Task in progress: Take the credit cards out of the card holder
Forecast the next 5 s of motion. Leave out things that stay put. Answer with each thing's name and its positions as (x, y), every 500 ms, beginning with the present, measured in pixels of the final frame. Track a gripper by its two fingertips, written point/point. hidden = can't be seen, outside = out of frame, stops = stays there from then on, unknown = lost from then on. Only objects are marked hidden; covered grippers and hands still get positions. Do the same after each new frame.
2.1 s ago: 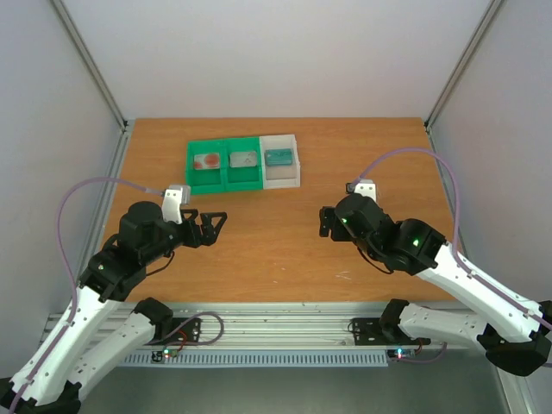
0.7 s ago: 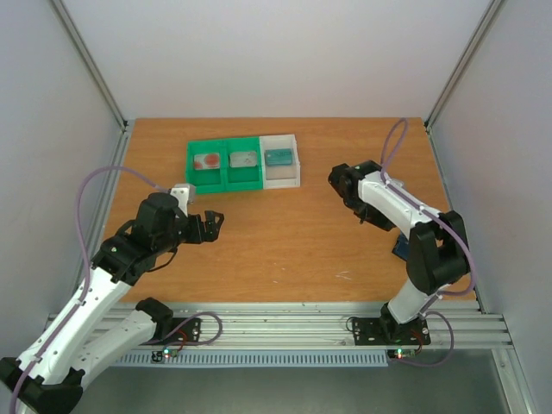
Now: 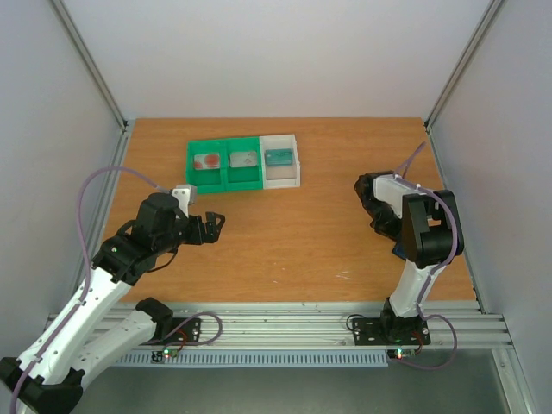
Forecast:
dark blue card holder: (409, 250) (411, 251) (410, 250) (400, 243) (322, 237) (287, 236) (288, 236) (286, 236) (281, 232) hidden hidden
robot's left gripper: (194, 216)/(225, 218) (192, 217)/(223, 220) (190, 218)/(221, 222) (190, 218)/(220, 222) (185, 217)/(216, 221) (189, 224)/(219, 227) (170, 224)/(202, 223) (156, 224)/(190, 221) (155, 226)/(189, 222) (169, 227)/(200, 224) (173, 228)/(203, 225)
robot's right gripper: (394, 237)/(408, 239) (394, 242)/(408, 243) (397, 241)/(400, 241) (386, 234)/(386, 234) (321, 224)/(321, 224) (277, 238)/(281, 236) (268, 239)/(278, 232) (273, 246)/(283, 236) (283, 241)/(283, 241) (263, 238)/(264, 237) (269, 244)/(276, 231)

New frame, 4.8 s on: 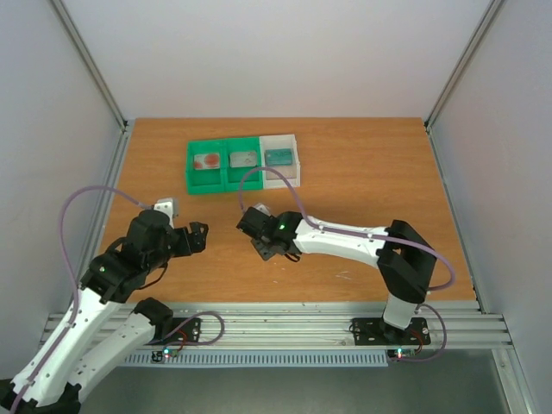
dark blue card holder: hidden hidden hidden hidden (261, 257) (263, 257) (264, 257) (267, 256) (269, 256) (260, 255) (249, 254)
robot's left gripper: (177, 230)/(207, 227) (169, 228)/(200, 224) (168, 228)/(199, 224) (177, 230)/(206, 226) (201, 237)/(225, 235) (211, 244)/(232, 241) (214, 247)/(233, 243) (212, 246)/(231, 241) (214, 247)/(232, 242) (220, 249)/(238, 244) (239, 250)/(248, 245)
robot's right gripper: (264, 243)/(272, 231) (276, 239)/(281, 226) (280, 226)/(280, 225) (265, 235)/(266, 234) (262, 245)/(264, 244) (275, 247)/(283, 244) (258, 253)/(266, 247) (263, 257)/(272, 250) (270, 251)/(270, 251) (270, 250)/(270, 250) (252, 250)/(252, 250)

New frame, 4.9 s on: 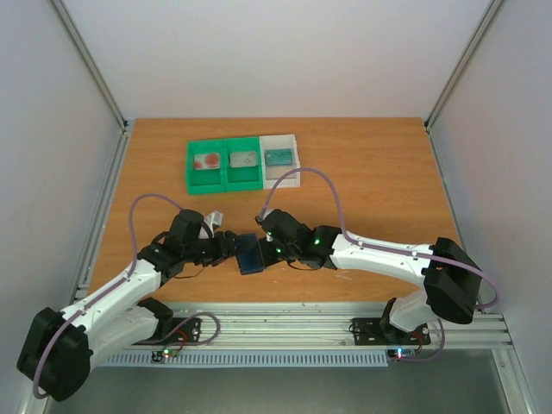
dark blue card holder: (249, 254) (248, 257) (258, 261) (258, 263) (252, 265) (254, 266) (256, 266) (263, 265) (268, 265) (270, 265) (273, 266)
robot's left gripper: (237, 250)/(249, 245) (243, 249)/(244, 248) (236, 257)/(249, 252) (233, 255)/(249, 250) (230, 258)/(246, 254) (232, 257)/(240, 256) (234, 258)/(238, 257) (235, 260)/(242, 258) (240, 261)/(247, 259) stops
robot's right gripper: (253, 250)/(253, 250) (262, 248)/(262, 248) (269, 249)/(269, 249) (262, 250)/(262, 250) (254, 251)/(254, 251) (254, 251)/(254, 251) (264, 249)/(264, 249) (298, 256)/(298, 256) (304, 258)/(304, 258) stops

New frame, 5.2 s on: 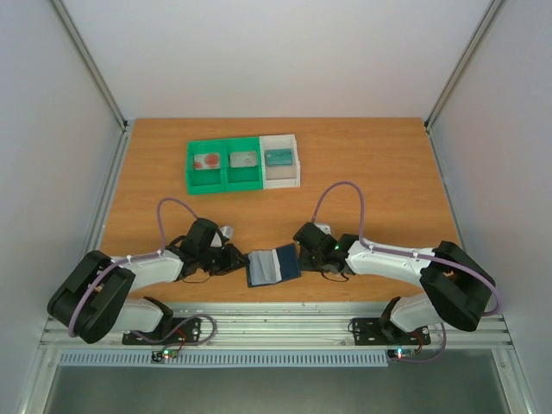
robot's left gripper: (246, 264)/(250, 262) (254, 262)/(257, 260) (256, 261)/(259, 260) (255, 261)/(259, 259) (249, 264)/(256, 262) (254, 263)/(260, 260) (260, 256)/(260, 256) (256, 257)/(256, 257) (254, 259)/(254, 259) stops
robot's right gripper: (307, 257)/(307, 257) (301, 256)/(306, 254) (296, 241)/(304, 239) (277, 252)/(283, 249) (293, 261)/(296, 260) (293, 261)/(295, 259) (287, 262)/(295, 258) (261, 264)/(276, 255) (264, 266)/(275, 259) (282, 260)/(292, 254) (267, 259)/(276, 252)

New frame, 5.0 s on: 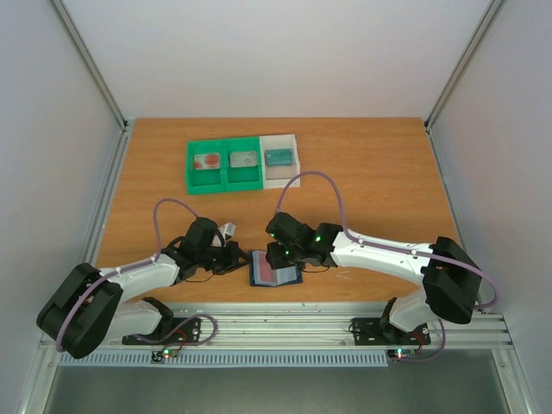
robot's left gripper: (253, 260)/(253, 260) (251, 261)/(251, 261) (246, 264)/(247, 264) (238, 263)/(247, 260) (245, 266)/(254, 262) (246, 260)/(255, 256) (248, 258)/(259, 252) (254, 257)/(264, 250) (251, 260)/(262, 252) stops
robot's right gripper: (266, 259)/(275, 253) (264, 270)/(272, 264) (277, 269)/(279, 267) (269, 268)/(273, 266) stops

